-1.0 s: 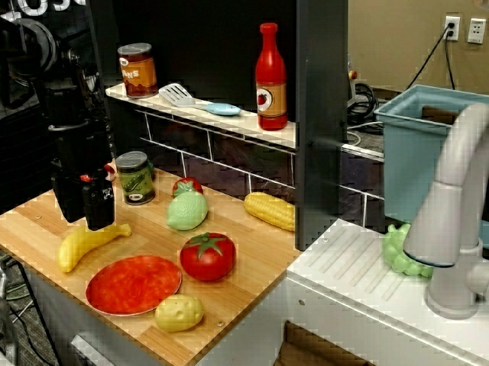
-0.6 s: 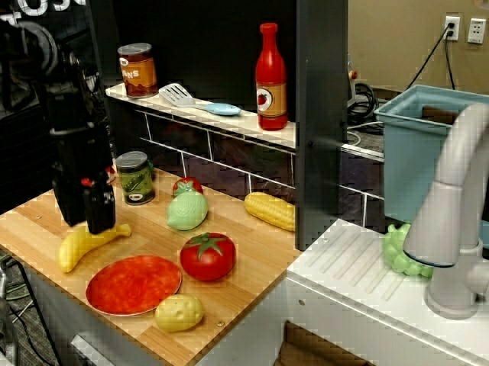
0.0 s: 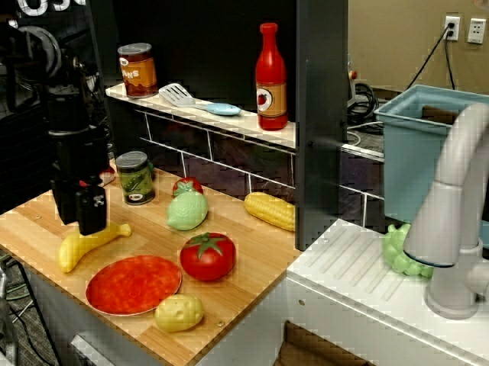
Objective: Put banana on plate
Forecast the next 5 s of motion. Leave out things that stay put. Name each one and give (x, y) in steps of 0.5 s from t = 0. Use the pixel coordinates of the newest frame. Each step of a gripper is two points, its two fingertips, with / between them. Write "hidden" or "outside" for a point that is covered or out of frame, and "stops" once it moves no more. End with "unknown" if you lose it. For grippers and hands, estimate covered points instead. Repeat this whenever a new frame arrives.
yellow banana: (89, 241) (89, 241) (89, 241) (88, 239) (86, 238) (85, 235) (85, 227) (82, 236) (83, 254) (93, 268) (112, 263)
black robot gripper: (68, 221)/(92, 232) (58, 206)/(81, 217) (59, 213)/(82, 223) (64, 220)/(87, 230) (70, 226)/(93, 236) (74, 229)/(98, 240) (74, 221)/(98, 233) (70, 230)/(96, 243) (72, 248)/(99, 262) (83, 261)/(110, 276) (102, 256)/(130, 271)

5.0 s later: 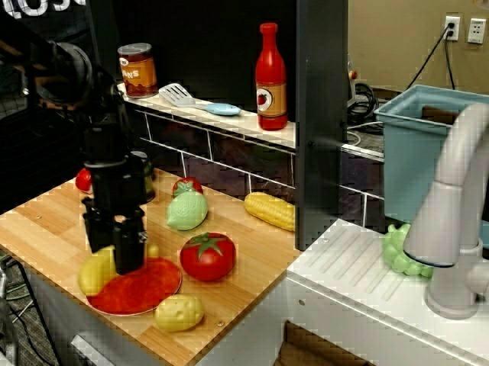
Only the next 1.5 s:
yellow banana: (112, 263) (123, 280) stops
black robot gripper: (102, 256)/(130, 271) (111, 273)/(139, 285) (112, 276)/(141, 288) (112, 276)/(141, 288)

